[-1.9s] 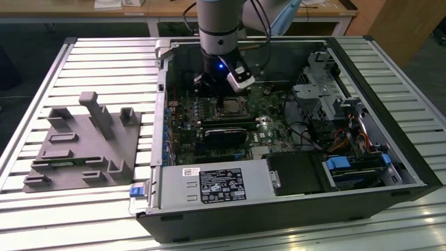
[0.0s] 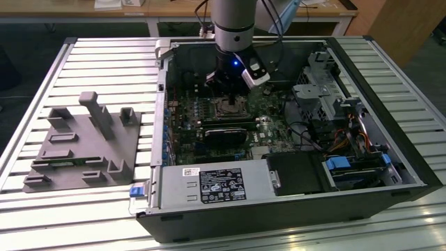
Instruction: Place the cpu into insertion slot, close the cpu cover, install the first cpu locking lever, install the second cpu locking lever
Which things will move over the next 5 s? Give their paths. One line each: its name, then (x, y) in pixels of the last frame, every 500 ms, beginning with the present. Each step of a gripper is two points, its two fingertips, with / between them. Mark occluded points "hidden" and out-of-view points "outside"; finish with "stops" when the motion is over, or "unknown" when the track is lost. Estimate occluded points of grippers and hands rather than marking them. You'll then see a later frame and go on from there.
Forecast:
gripper: (232, 107)/(232, 107) (232, 105)/(232, 105) (232, 104)/(232, 104) (232, 104)/(232, 104) (232, 104)/(232, 104) (232, 103)/(232, 103) (233, 102)/(232, 102) (233, 101)/(232, 101) (232, 101)/(231, 101) (227, 102)/(227, 102) (223, 102)/(223, 102)

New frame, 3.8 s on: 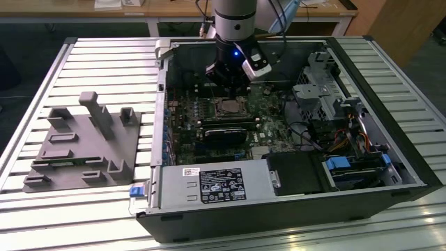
gripper: (233, 101)/(232, 101) (229, 101)/(229, 101) (224, 102)/(224, 102) (221, 102)/(220, 102) (216, 102)/(216, 102) (212, 102)/(212, 102) (210, 102)/(210, 102) (209, 99)/(209, 99) (208, 96)/(208, 96) (206, 94)/(206, 94) (206, 90)/(206, 90)

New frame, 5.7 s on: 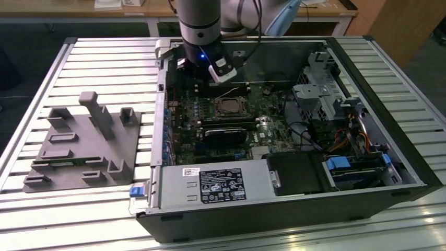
gripper: (208, 90)/(207, 90) (213, 90)/(213, 90) (221, 89)/(221, 89) (225, 90)/(225, 90) (226, 91)/(226, 91) (228, 93)/(228, 93) (229, 94)/(229, 94) (230, 94)/(229, 94) (231, 95)/(231, 95) stops

